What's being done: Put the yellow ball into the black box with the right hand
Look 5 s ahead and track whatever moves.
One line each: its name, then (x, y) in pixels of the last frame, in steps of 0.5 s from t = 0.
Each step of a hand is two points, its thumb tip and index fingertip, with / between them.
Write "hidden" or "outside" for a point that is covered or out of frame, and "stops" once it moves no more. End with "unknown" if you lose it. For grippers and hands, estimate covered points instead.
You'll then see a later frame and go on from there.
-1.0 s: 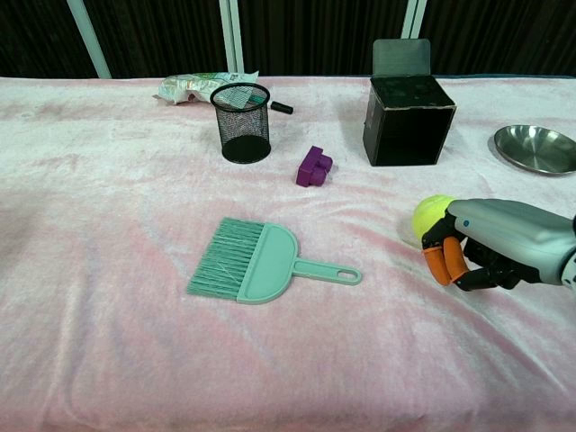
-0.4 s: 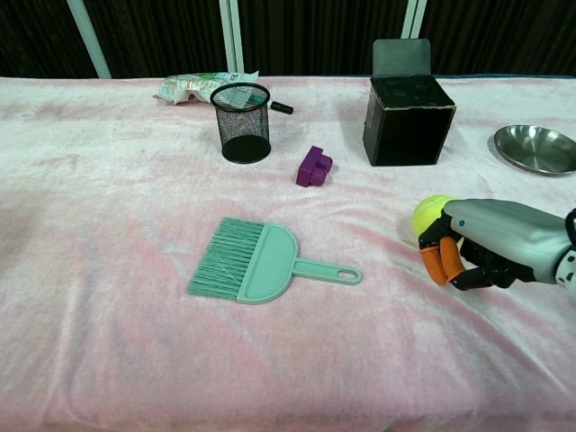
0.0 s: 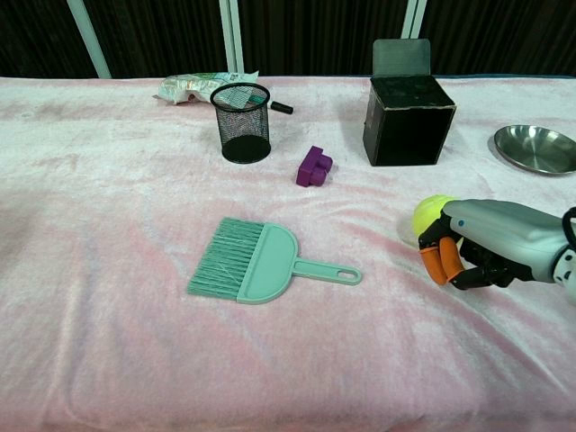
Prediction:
yellow tennis ball: (438, 220) (436, 211) (433, 188) (430, 169) hidden hidden hidden hidden hidden hidden (413, 133)
right robot hand: (453, 283)/(455, 276) (448, 268)/(450, 262) (430, 239)/(432, 234) (422, 208)/(423, 204) (416, 183)/(417, 178) (406, 169)/(407, 165) (397, 163)/(398, 159) (398, 168)/(399, 164) (401, 173)/(402, 169) (406, 167)/(407, 163) (442, 171)/(441, 168)

